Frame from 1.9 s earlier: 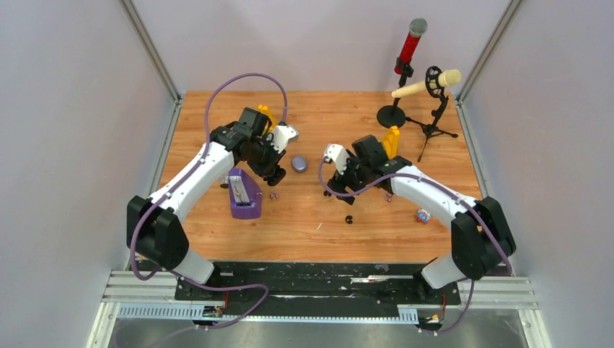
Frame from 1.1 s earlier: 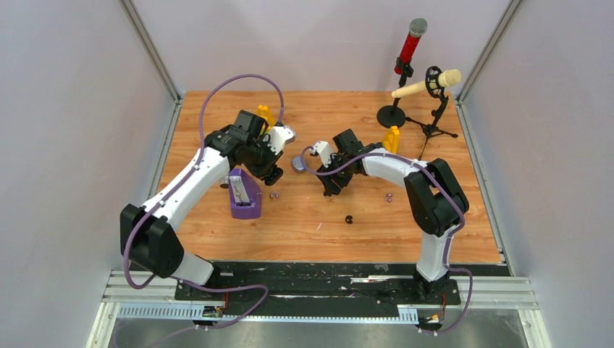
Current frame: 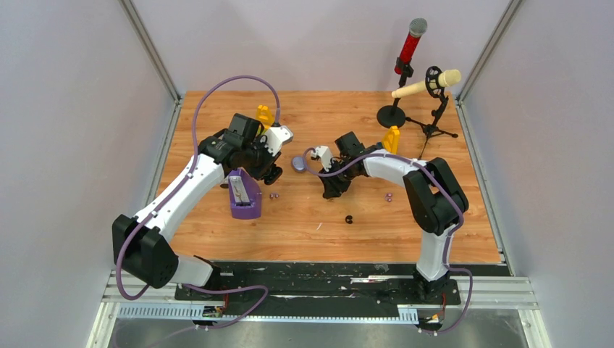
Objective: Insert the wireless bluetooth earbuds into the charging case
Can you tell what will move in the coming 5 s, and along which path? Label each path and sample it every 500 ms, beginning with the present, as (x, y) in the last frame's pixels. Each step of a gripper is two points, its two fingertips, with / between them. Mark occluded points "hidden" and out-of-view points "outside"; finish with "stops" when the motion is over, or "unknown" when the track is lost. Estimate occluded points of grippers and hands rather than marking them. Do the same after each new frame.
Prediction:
black charging case: (272, 176) (275, 176) (277, 177) (280, 181) (284, 183) (285, 182) (285, 182) (290, 188) (299, 197) (303, 201) (303, 201)
black earbud: (327, 195) hidden hidden hidden hidden hidden hidden hidden (348, 187) stops
robot's left gripper: (267, 170)/(270, 173) (268, 170)/(271, 173) (271, 172)/(274, 175) (272, 163)/(275, 166) (274, 154)/(278, 158) (270, 159)/(282, 169) (278, 173)/(292, 185) (289, 185)/(301, 196) (300, 195)/(310, 205) (282, 172)/(294, 180) (275, 163)/(288, 171)
robot's right gripper: (326, 197)/(329, 192) (329, 196)/(330, 193) (335, 184)/(336, 181) (330, 170)/(331, 166) (336, 176)/(337, 172) (339, 179)/(341, 175) (347, 191)/(348, 188) (346, 195)/(354, 181) (332, 176)/(343, 161) (322, 182)/(334, 174) (306, 198)/(321, 190)

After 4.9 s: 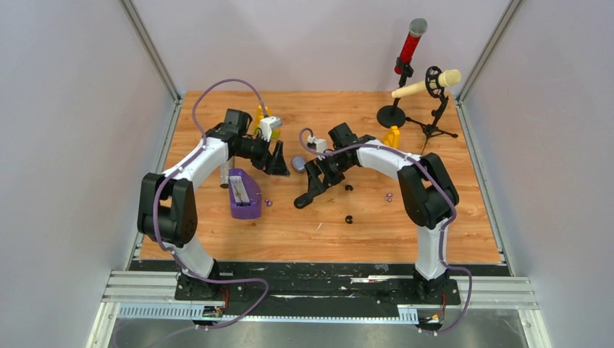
robot's left gripper: (277, 166)/(289, 174) (273, 158)/(286, 168) (262, 147)/(277, 158) (261, 146)/(276, 157) (259, 144)/(275, 154) (258, 141)/(274, 151) (259, 142)/(275, 151) (265, 141)/(281, 146) (299, 156)/(312, 161) (313, 167)/(323, 171) (320, 177)/(327, 181)
robot's right gripper: (309, 197)/(323, 188) (299, 201)/(313, 193) (292, 204)/(305, 195) (289, 209)/(305, 196) (293, 208)/(309, 193) (294, 209)/(311, 191) (297, 209)/(311, 194) (318, 207)/(329, 191) (322, 184)/(333, 166) stops

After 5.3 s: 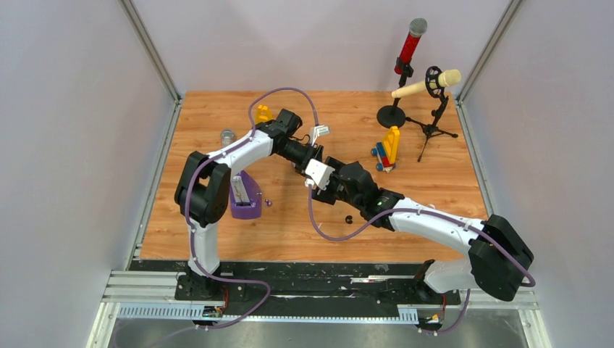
black charging case: hidden hidden (319, 158) (322, 169) (324, 176) (325, 181) (325, 187) stops
robot's left gripper: (323, 183)/(327, 184) (323, 183)/(325, 184) (320, 166)/(321, 169) (319, 176)/(319, 179) (323, 184)/(323, 187) (322, 186)/(323, 194) (322, 182)/(323, 192) (322, 185)/(322, 193) (321, 184)/(322, 195) (322, 187)/(323, 196) (319, 184)/(319, 190)
robot's right gripper: (319, 186)/(328, 167) (313, 185)/(327, 158) (335, 167)/(346, 143) (327, 180)/(331, 161) (324, 180)/(326, 171) (326, 183)/(327, 177) (327, 186)/(327, 180) (328, 193)/(328, 188) stops

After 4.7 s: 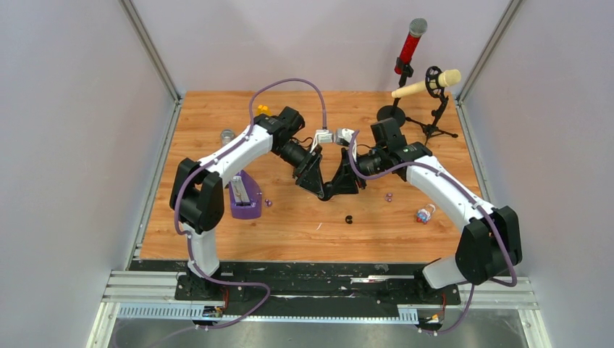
robot's left gripper: (323, 187)/(323, 195) (318, 182)/(318, 189) (318, 183)/(318, 191) (321, 183)/(322, 189) (322, 184)/(322, 188) (322, 185)/(322, 188) (322, 185)/(322, 188) (322, 186)/(322, 189) (322, 188)/(322, 189) (321, 187)/(322, 188) (316, 182)/(317, 183)
robot's right gripper: (329, 192)/(329, 187) (329, 194)/(329, 189) (328, 195)/(328, 190) (327, 195)/(327, 190) (328, 190)/(327, 186) (327, 189)/(327, 186) (328, 189)/(327, 185) (327, 189)/(327, 185) (327, 189)/(327, 186) (327, 191)/(326, 183) (334, 187)/(340, 174)

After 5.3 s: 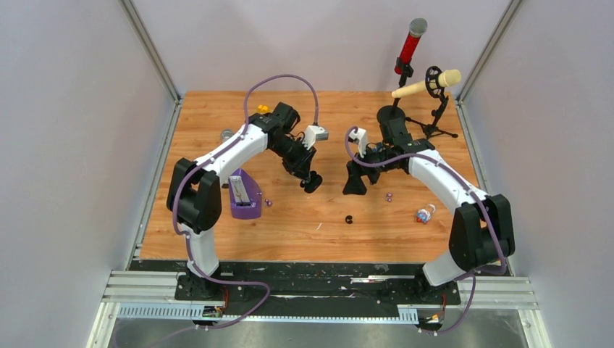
robot's right gripper: (343, 192)/(352, 176) (350, 185)/(353, 181) (350, 178)/(355, 173) (349, 182)/(355, 176) (348, 184)/(353, 179) (346, 189)/(350, 184) stops

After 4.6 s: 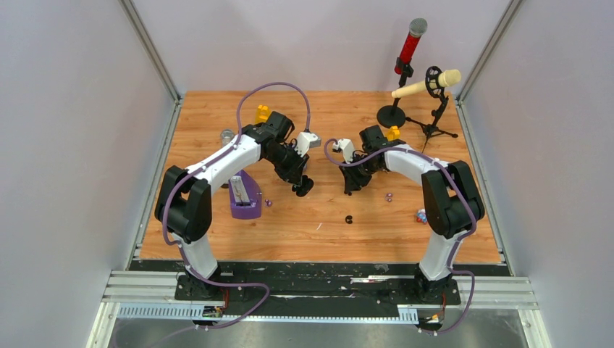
robot's left gripper: (299, 183)/(301, 185) (299, 184)/(301, 185) (300, 184)/(301, 185) (300, 184)/(301, 185) (299, 184)/(300, 185) (300, 188)/(302, 190) (305, 196)/(306, 198) (306, 201)/(307, 203) stops
robot's right gripper: (346, 190)/(348, 186) (346, 191)/(348, 188) (346, 192)/(348, 188) (348, 191)/(349, 190) (357, 178)/(358, 176) (333, 192)/(333, 190) (324, 201)/(324, 199) (317, 207)/(317, 205) stops

